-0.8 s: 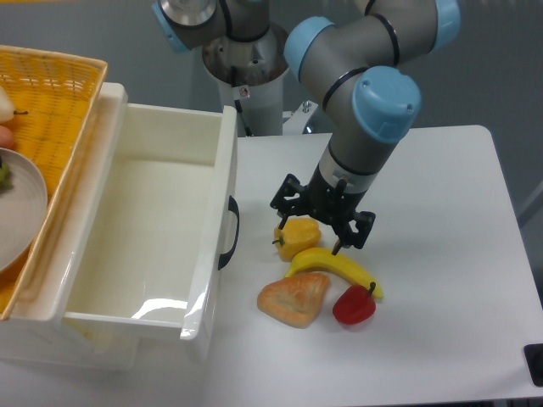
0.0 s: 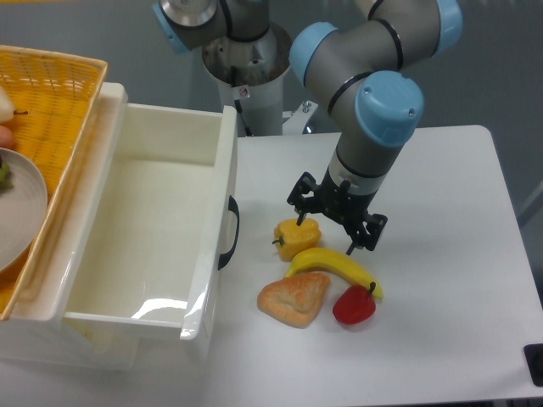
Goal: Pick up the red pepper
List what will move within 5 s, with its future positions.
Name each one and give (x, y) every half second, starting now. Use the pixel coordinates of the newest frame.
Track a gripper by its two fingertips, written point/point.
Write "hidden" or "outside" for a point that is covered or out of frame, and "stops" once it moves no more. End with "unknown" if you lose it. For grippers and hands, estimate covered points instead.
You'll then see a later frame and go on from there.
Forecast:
gripper: (346, 248)/(301, 221) (357, 258)/(316, 228) (364, 264)/(327, 232) (367, 281)/(329, 250) (378, 301)/(341, 270) (383, 318)/(347, 286) (384, 321)/(348, 289) (378, 319)/(341, 289) (376, 320)/(340, 291) (374, 320)/(338, 291) (371, 321)/(336, 292)

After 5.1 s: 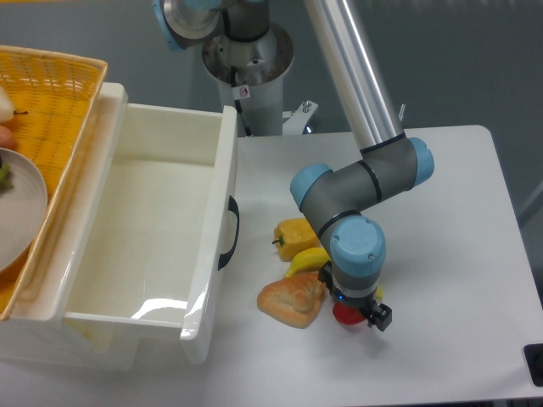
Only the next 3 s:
red pepper: (354, 306) (353, 306) (354, 306) (353, 302) (347, 289) (338, 264) (334, 237)
gripper: (370, 321)/(335, 292) (367, 320)/(341, 299) (362, 316)/(347, 305) (361, 316)/(347, 304) (358, 303)/(344, 289) (343, 271)/(329, 257) (342, 250)/(330, 234)

